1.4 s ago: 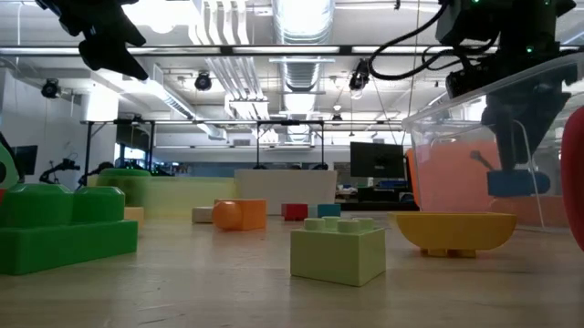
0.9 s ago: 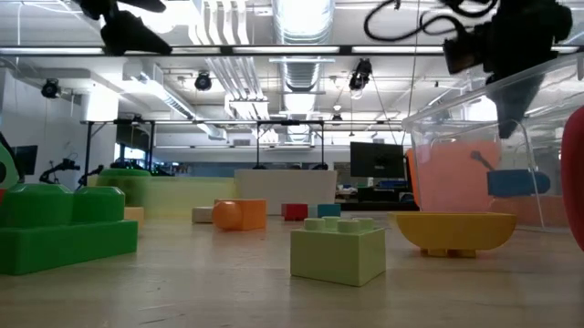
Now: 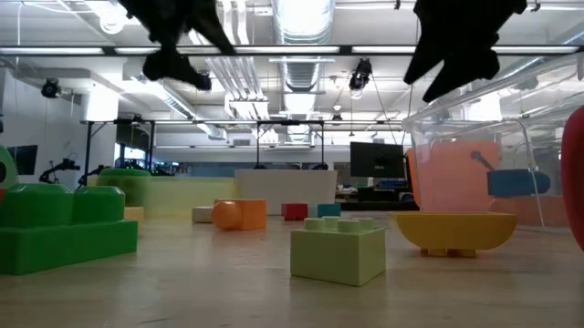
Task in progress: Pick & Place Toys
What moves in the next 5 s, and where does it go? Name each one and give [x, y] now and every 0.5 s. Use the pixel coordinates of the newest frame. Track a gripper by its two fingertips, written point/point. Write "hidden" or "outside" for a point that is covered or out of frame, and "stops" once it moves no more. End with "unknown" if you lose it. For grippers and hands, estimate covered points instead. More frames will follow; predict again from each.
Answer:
pale wooden block: [219, 214] [219, 214] [219, 214] [219, 214] [218, 214] [215, 214] [215, 208] [229, 178] [262, 115] [277, 123] [274, 170]
robot's left gripper: [211, 92]/[233, 60] [211, 140]/[245, 127] [206, 179]/[246, 176] [207, 188]/[247, 187] [203, 204]/[246, 206] [200, 222]/[242, 225] [211, 213]/[241, 215] [227, 174]/[256, 169] [258, 120]/[278, 110] [273, 129]/[287, 125] [272, 176]/[285, 177]
robot's right gripper: [404, 83]/[422, 100] [400, 102]/[416, 110] [398, 98]/[410, 105] [399, 95]/[410, 102] [400, 92]/[411, 100] stops

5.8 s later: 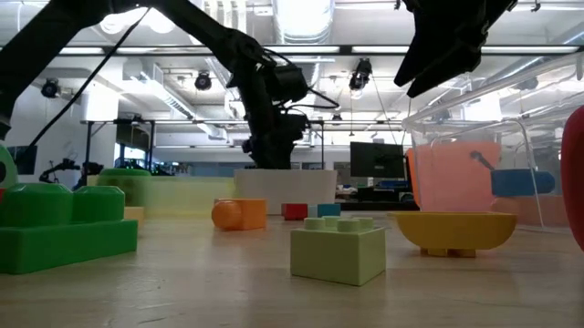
robot's left gripper: [275, 181]/[286, 181] [267, 197]/[279, 198] [269, 197]/[280, 198] [266, 198]/[281, 199] [267, 184]/[281, 183] [266, 185]/[281, 185] [269, 186]/[285, 184] [262, 196]/[279, 196] [261, 194]/[280, 193] [258, 168]/[278, 164] [199, 141]/[216, 130]

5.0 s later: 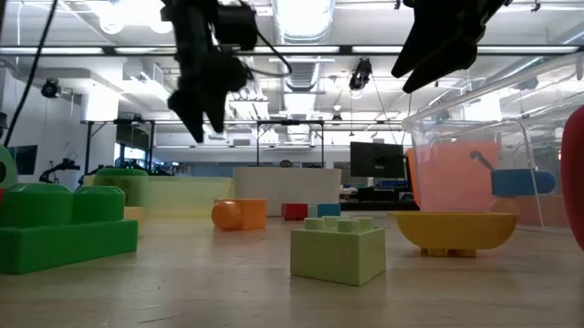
green foam die: [0, 175] [0, 175] [0, 175] [0, 175] [0, 175] [0, 175] [0, 175] [0, 175] [0, 174] [0, 173] [0, 163]
robot's left gripper: [199, 141]/[216, 130] [111, 107]/[93, 85] outside outside outside outside outside outside outside [1, 168]/outside outside
robot's right gripper: [394, 77]/[404, 91] [396, 77]/[405, 92] [402, 73]/[409, 89] [402, 77]/[408, 92] [400, 97]/[407, 107] stops

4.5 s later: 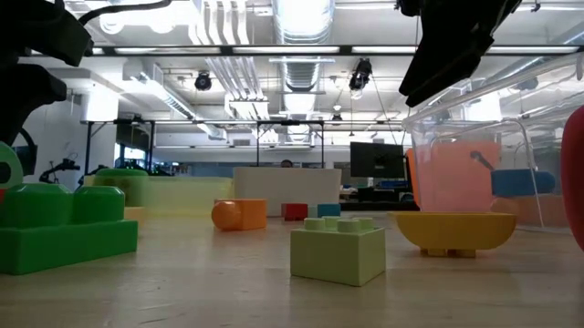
green foam die: [0, 173] [0, 163] [0, 153] [80, 119] [152, 97] [180, 116] [190, 137] [184, 155] [172, 165] [160, 174] [148, 183]
translucent yellow container: [160, 197] [160, 197] [160, 197] [160, 197] [160, 197] [160, 197] [160, 197] [159, 196] [157, 196] [149, 197] [142, 197]
green foam die: [121, 191] [121, 191] [121, 191] [121, 191] [121, 191] [121, 191] [121, 191] [120, 191] [118, 191] [107, 192] [95, 192]
robot's left gripper: [1, 168]/outside outside outside [79, 67]/[48, 55] [165, 82]/[164, 84] [187, 104]/[190, 103] [202, 121]/[205, 122] [190, 138]/[193, 138] [178, 150]/[179, 152] [162, 161]/[160, 164] [160, 164]/[157, 167]

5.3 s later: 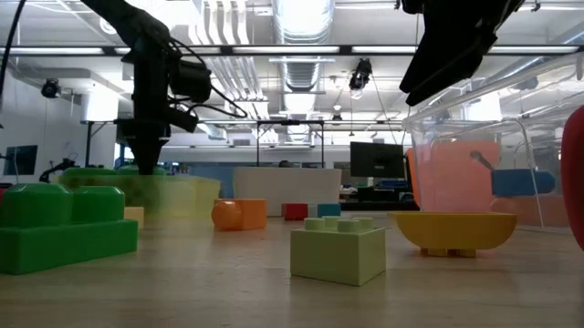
green foam die: [141, 189] [141, 189] [141, 189] [142, 186] [140, 185] [138, 185] [138, 183] [138, 181] [137, 180] [137, 175] [137, 169]
robot's left gripper: [151, 176]/[146, 179] [150, 176]/[146, 181] [149, 176]/[145, 182] [151, 170]/[147, 177] [143, 170]/[139, 175] [141, 171]/[139, 175] [140, 171]/[139, 175] [137, 165]/[133, 170] [140, 167]/[138, 170] [144, 160]/[142, 160] [139, 160]/[137, 155]
robot's right gripper: [402, 92]/[408, 104] [403, 92]/[409, 105] [403, 92]/[409, 105] [403, 92]/[409, 105] [404, 92]/[409, 105] [404, 92]/[409, 105] [405, 92]/[410, 105] [402, 90]/[408, 104] [362, 56]/[376, 79] stops

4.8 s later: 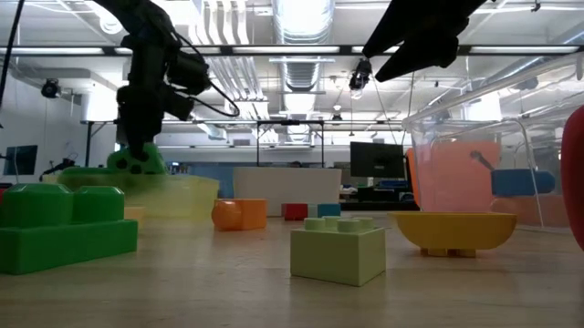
green foam die: [139, 170] [139, 167] [155, 159] [165, 155] [164, 161] [167, 161] [163, 166] [152, 190] stops
robot's left gripper: [140, 162]/[135, 155] [139, 160]/[135, 153] [162, 155]/[157, 143] [163, 153]/[161, 143] [166, 160]/[160, 147] [167, 160]/[160, 146] [166, 161]/[160, 147] [166, 161]/[160, 147] [149, 156]/[143, 138] [126, 143]/[126, 117] [78, 140]/[114, 129]
robot's right gripper: [365, 57]/[377, 79] [356, 55]/[372, 75] [262, 66]/[279, 85] [212, 90]/[214, 91] [179, 108]/[180, 108] [172, 127]/[172, 127] [175, 133]/[175, 133] [174, 132]/[174, 132] [189, 117]/[189, 117] [277, 84]/[277, 84] [354, 98]/[354, 98]

